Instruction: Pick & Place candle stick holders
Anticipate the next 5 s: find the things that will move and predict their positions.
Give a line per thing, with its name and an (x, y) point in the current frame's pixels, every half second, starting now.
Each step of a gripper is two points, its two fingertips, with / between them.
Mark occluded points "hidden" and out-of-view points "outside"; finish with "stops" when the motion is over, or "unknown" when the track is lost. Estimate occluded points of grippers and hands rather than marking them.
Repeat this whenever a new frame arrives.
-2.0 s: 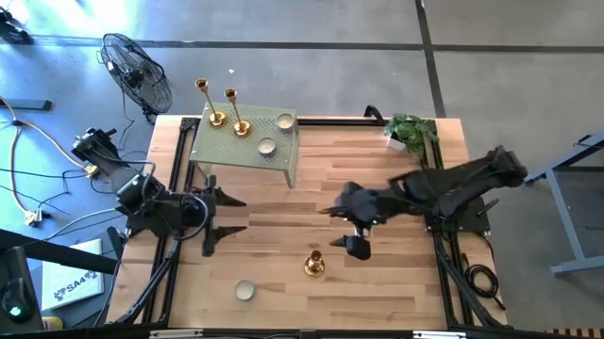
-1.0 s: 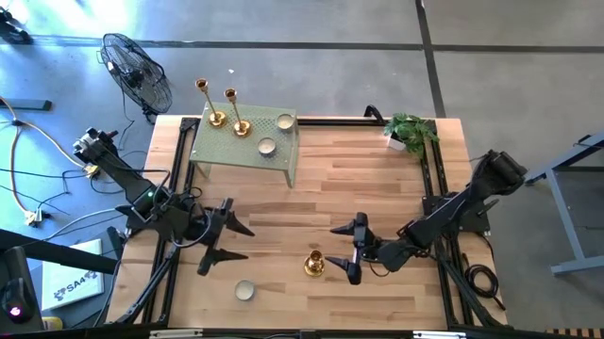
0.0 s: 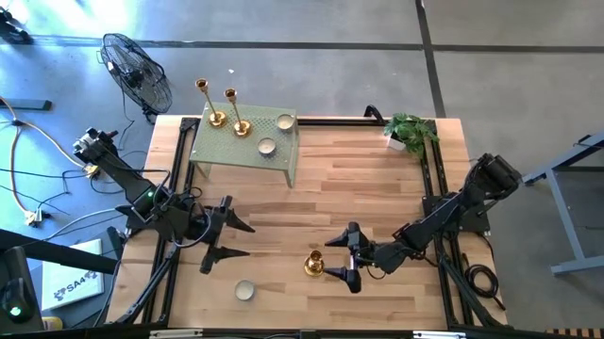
gold candlestick holder: (314, 263) (314, 263) (314, 263) (314, 263) (314, 263) (314, 262) (312, 263) (316, 238) (320, 213) (315, 197) (311, 180)
robot's left gripper: (256, 233)/(250, 254) (256, 233)/(250, 255) (255, 233)/(250, 255) (255, 234)/(250, 255) (255, 234)/(250, 255) (255, 234)/(250, 255) (255, 233)/(249, 255) (255, 238)/(249, 260) (262, 208)/(262, 229) (287, 189)/(287, 207) (289, 162)/(286, 181)
robot's right gripper: (322, 270)/(324, 246) (317, 263)/(319, 240) (309, 271)/(310, 246) (306, 265)/(309, 240) (307, 266)/(309, 244) (308, 261)/(309, 251) (307, 258)/(307, 252) (313, 227)/(313, 221) (322, 208)/(322, 201) (324, 199)/(322, 191) (317, 175)/(316, 167)

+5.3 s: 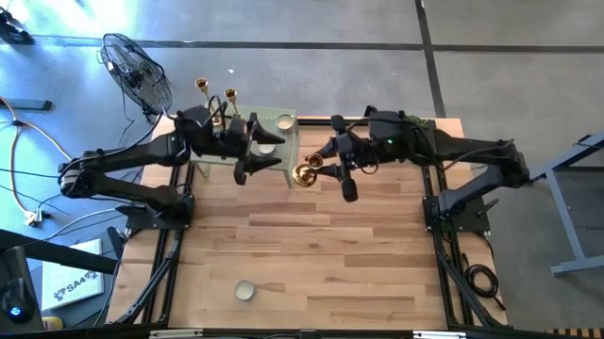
gold candlestick holder: (308, 170) (303, 163) (303, 163) (303, 162) (303, 162) (302, 161) (302, 162) (290, 154) (247, 127) (202, 118) (199, 130)
robot's left gripper: (285, 142)/(282, 161) (298, 149)/(293, 168) (308, 162)/(301, 181) (310, 158)/(308, 170) (311, 158)/(311, 159) (310, 158)/(310, 159) (310, 159)/(310, 160) (307, 159)/(307, 160) (251, 115)/(252, 116) (203, 111)/(204, 111) (210, 130)/(210, 131)
robot's right gripper: (307, 168)/(306, 160) (301, 162)/(300, 154) (301, 162)/(299, 153) (300, 161)/(299, 153) (300, 161)/(299, 152) (300, 157)/(299, 147) (302, 167)/(299, 145) (318, 141)/(322, 115) (351, 129)/(358, 104) (341, 131)/(349, 106) (339, 130)/(348, 106)

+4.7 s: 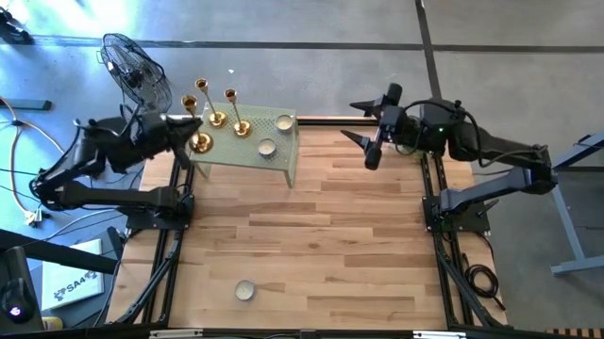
gold candlestick holder: (195, 124) (201, 134) (205, 137) (204, 137) (203, 137) (201, 137) (198, 136) (195, 134) (200, 132) (206, 128) (210, 126)
robot's left gripper: (203, 120)/(203, 120) (206, 130)/(206, 130) (209, 132)/(209, 132) (208, 132)/(209, 132) (199, 128)/(199, 128) (204, 132)/(204, 132) (202, 131)/(202, 131) (197, 128)/(198, 128) (201, 125)/(203, 125) (215, 122)/(216, 123) (213, 121)/(215, 122)
robot's right gripper: (340, 129)/(349, 105) (338, 131)/(346, 106) (337, 134)/(344, 110) (337, 141)/(341, 115) (337, 155)/(339, 129) (337, 158)/(339, 132) (337, 162)/(338, 136) stops

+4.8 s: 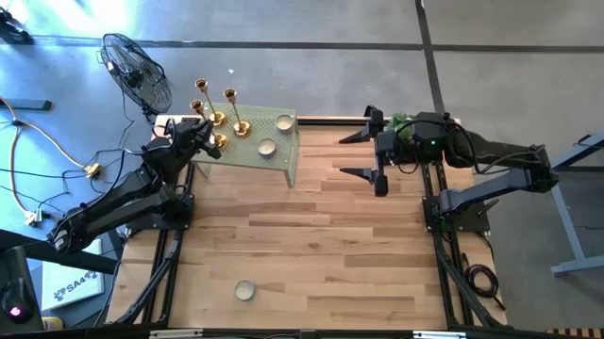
robot's left gripper: (212, 120)/(213, 121) (213, 121)/(215, 122) (208, 118)/(216, 123) (202, 125)/(212, 131) (191, 147)/(199, 155) (201, 179)/(202, 188) (203, 175)/(204, 184) (199, 164)/(203, 172) (198, 163)/(203, 172) (198, 163)/(205, 181) (206, 187)/(196, 209)

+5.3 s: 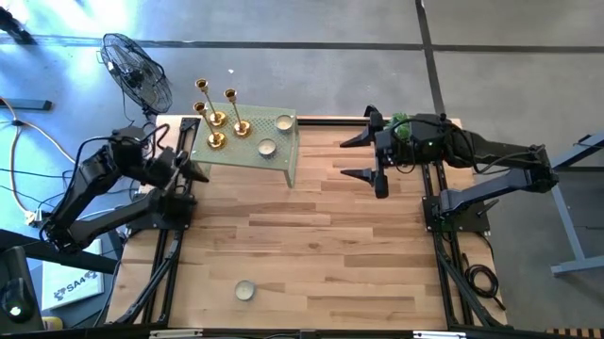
robot's left gripper: (208, 183)/(197, 203) (210, 179)/(198, 199) (231, 164)/(217, 186) (250, 214)/(237, 239) (231, 232)/(222, 257) (229, 242)/(222, 266) (229, 243)/(222, 266) (229, 243)/(222, 266) (228, 243)/(221, 268) (220, 251)/(209, 275) (224, 247)/(215, 272)
robot's right gripper: (339, 170)/(339, 146) (339, 171)/(339, 147) (339, 168)/(339, 144) (339, 172)/(338, 148) (340, 175)/(339, 151) (343, 184)/(340, 160) (344, 187)/(340, 163) (343, 185)/(339, 162) (343, 184)/(339, 161) (343, 184)/(339, 161) (341, 178)/(338, 155)

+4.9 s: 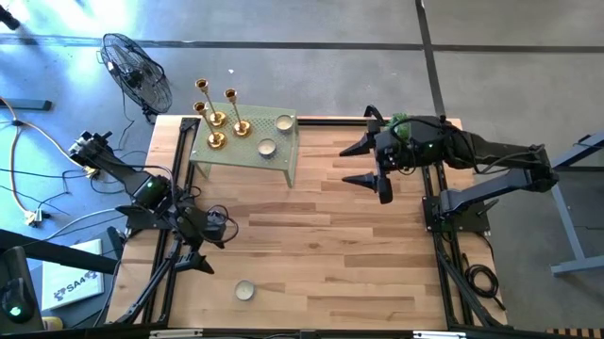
robot's left gripper: (222, 249)/(213, 274) (222, 250)/(222, 271) (223, 262)/(231, 282) (218, 247)/(222, 277) (228, 281)/(229, 313) (245, 271)/(245, 302) (248, 271)/(250, 302) (237, 273)/(239, 302) (244, 279)/(243, 308) stops
robot's right gripper: (341, 179)/(338, 156) (341, 179)/(338, 156) (338, 181)/(335, 157) (331, 198)/(326, 172) (336, 219)/(332, 192) (348, 244)/(342, 216) (350, 247)/(343, 219) stops

